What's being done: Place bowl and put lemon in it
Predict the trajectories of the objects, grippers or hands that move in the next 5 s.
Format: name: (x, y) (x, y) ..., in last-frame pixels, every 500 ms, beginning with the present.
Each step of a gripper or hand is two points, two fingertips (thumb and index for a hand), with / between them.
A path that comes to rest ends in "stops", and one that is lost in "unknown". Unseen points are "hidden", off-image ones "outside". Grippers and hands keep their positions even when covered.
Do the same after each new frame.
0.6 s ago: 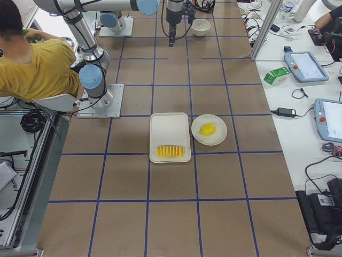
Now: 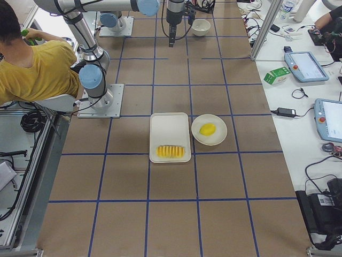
white bowl: (200, 27) (200, 27) (200, 27) (200, 28) (199, 30) (198, 32) (196, 38) (193, 46) (191, 51) stops
yellow lemon: (207, 129) (207, 129) (207, 129) (207, 129) (207, 129) (207, 129) (206, 124) (204, 118) (201, 98) (197, 65) (195, 55)
left gripper (near arm): (171, 47)/(171, 43) (184, 70)/(185, 66) (196, 93)/(198, 88) (207, 112)/(209, 107) (209, 122)/(208, 114) (212, 131)/(207, 122) (210, 129)/(206, 120) (208, 122)/(205, 114) (204, 101)/(202, 94) (199, 68)/(199, 61) (196, 59)/(197, 52)
right gripper (far arm): (190, 25)/(190, 22) (194, 26)/(194, 23) (198, 27)/(198, 24) (200, 27)/(200, 25) (198, 28)/(198, 26) (197, 29)/(197, 27) (194, 35)/(194, 34) (191, 43)/(191, 42) outside outside outside
hand of person in yellow shirt: (25, 36)/(22, 32) (27, 36)/(25, 31) (28, 36)/(28, 30) (29, 35)/(30, 29) (27, 31)/(26, 27) (24, 27)/(22, 25) outside outside outside (10, 29)/(7, 22) (10, 29)/(7, 23)

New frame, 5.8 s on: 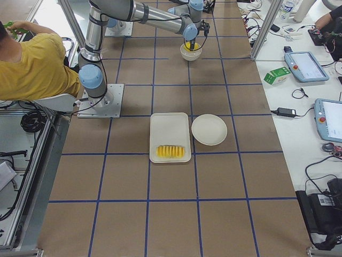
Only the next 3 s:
left gripper (near arm): (192, 50)/(192, 44) (193, 54)/(192, 48) (192, 54)/(191, 49) (190, 53)/(190, 49) (188, 52)/(188, 48) (183, 51)/(184, 48) (179, 51)/(180, 48)
hand of person in yellow shirt: (10, 28)/(7, 25) (4, 26)/(2, 22) outside outside outside outside (1, 26)/(1, 20)

